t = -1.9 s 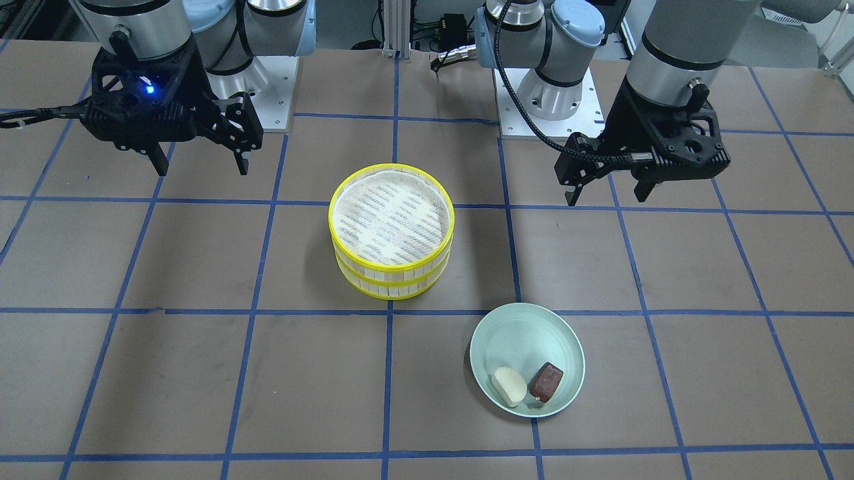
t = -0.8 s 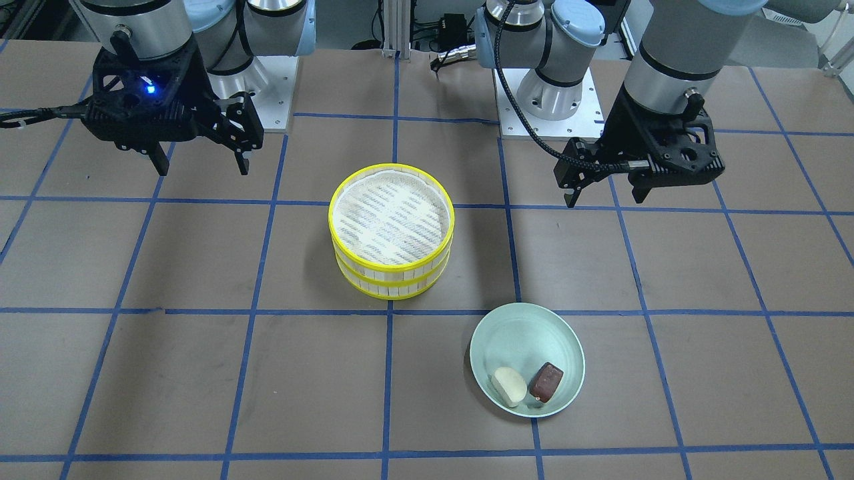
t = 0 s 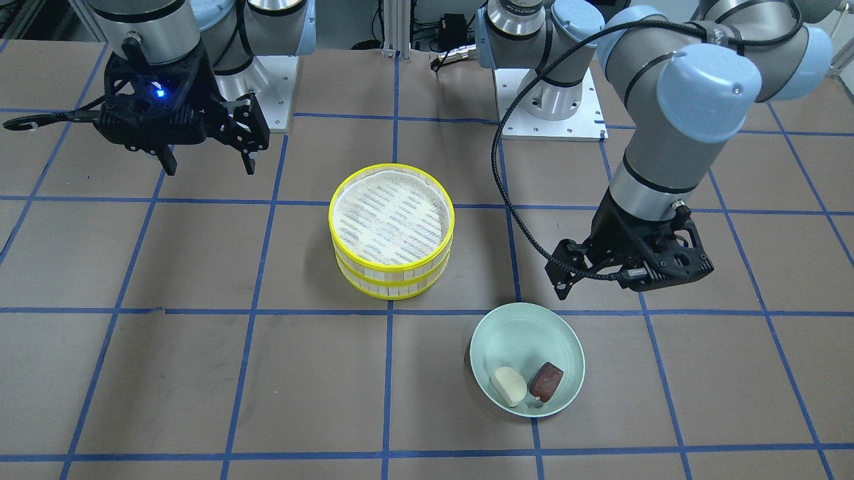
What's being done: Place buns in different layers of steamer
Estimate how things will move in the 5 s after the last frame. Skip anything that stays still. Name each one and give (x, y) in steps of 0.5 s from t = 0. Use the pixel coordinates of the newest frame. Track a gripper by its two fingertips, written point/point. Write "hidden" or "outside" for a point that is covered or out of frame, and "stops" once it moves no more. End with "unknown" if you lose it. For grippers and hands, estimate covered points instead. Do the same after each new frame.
yellow-rimmed steamer layer: (391, 223) (391, 223) (391, 223) (391, 223) (391, 223) (358, 214) (319, 204) (280, 194) (265, 190) (257, 187) (258, 185)
white bun: (508, 387) (508, 387) (508, 387) (508, 387) (508, 387) (503, 369) (497, 347) (491, 326) (459, 291) (419, 251) (390, 221)
robot's left gripper: (618, 281)/(562, 291) (576, 333)/(532, 353) (545, 354)/(505, 377) (532, 358)/(496, 382) (526, 359)/(494, 382) (512, 369)/(505, 374) (519, 362)/(514, 366) (500, 325)/(495, 327) (424, 253)/(420, 255) (399, 215)/(394, 217) (399, 201)/(378, 210)
robot's right gripper: (249, 172)/(177, 172) (281, 165)/(215, 166) (324, 174)/(265, 172) (351, 191)/(302, 192) (352, 202)/(320, 204) (337, 205)/(332, 205) (309, 209)/(303, 209) (218, 196)/(212, 197) (174, 190)/(168, 191) stops

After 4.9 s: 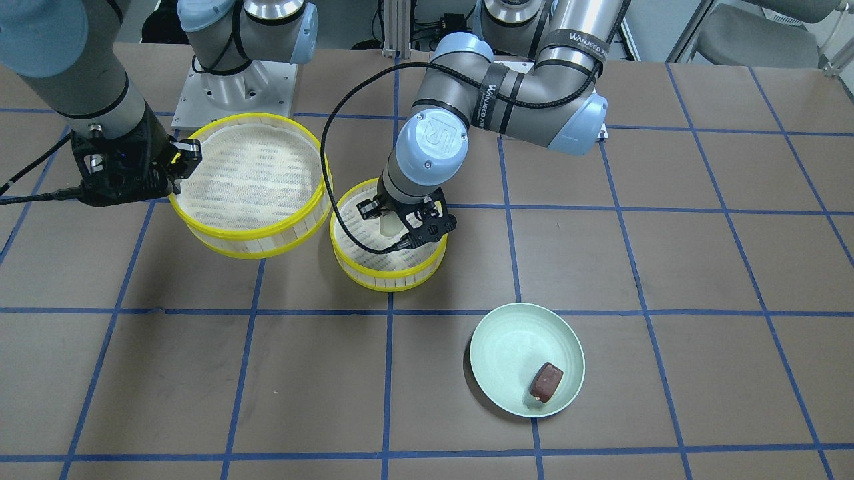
yellow-rimmed steamer layer: (251, 185) (278, 185) (305, 184) (345, 194) (392, 212) stops
brown bun: (546, 381) (546, 381) (546, 381) (546, 381) (546, 381) (546, 381) (546, 381) (546, 381) (547, 372) (550, 354) (555, 335)
robot's left gripper: (394, 203)/(383, 209) (422, 203)/(380, 223) (494, 231)/(446, 245) (575, 281)/(520, 283) (592, 337)/(538, 329) (583, 363)/(530, 352) (572, 375)/(523, 360) (566, 379)/(528, 368) (556, 378)/(547, 376) (552, 364)/(546, 362) (557, 324)/(551, 323)
robot's right gripper: (177, 186)/(170, 187) (182, 182)/(176, 183) (215, 176)/(210, 176) (290, 190)/(285, 190) (332, 207)/(327, 207) (331, 207)/(326, 207) (332, 208)/(328, 208) (329, 210)/(324, 210) stops

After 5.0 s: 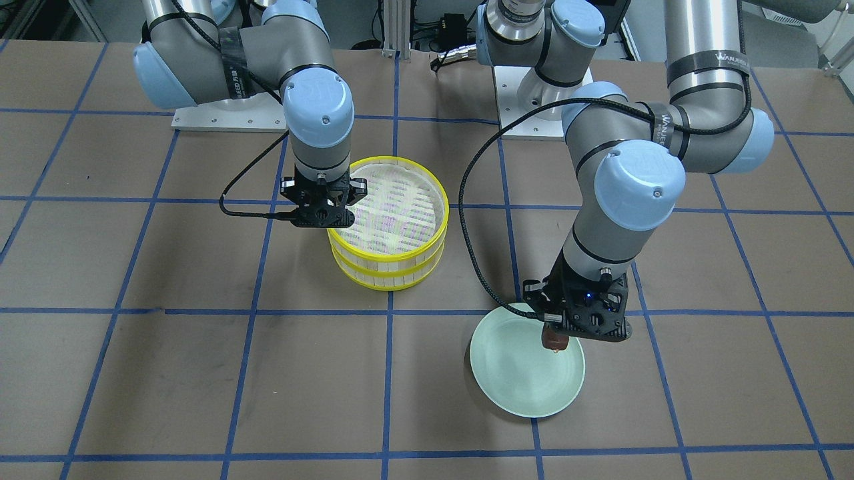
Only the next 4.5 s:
brown bun: (555, 335) (544, 312) (512, 284) (440, 244) (420, 225) (402, 209) (394, 203) stops
robot's left gripper: (557, 324)/(551, 323) (558, 306)/(552, 305) (513, 274)/(507, 275) (442, 234)/(437, 235) (393, 201)/(388, 202) (404, 189)/(370, 198) (421, 191)/(374, 204) (502, 215)/(447, 221) (617, 211)/(552, 212) (643, 201)/(578, 204)
robot's right gripper: (330, 209)/(319, 209) (347, 214)/(295, 213) (326, 223)/(261, 219) (247, 197)/(177, 190) (231, 196)/(159, 195) (237, 190)/(165, 194) (241, 172)/(171, 175) stops

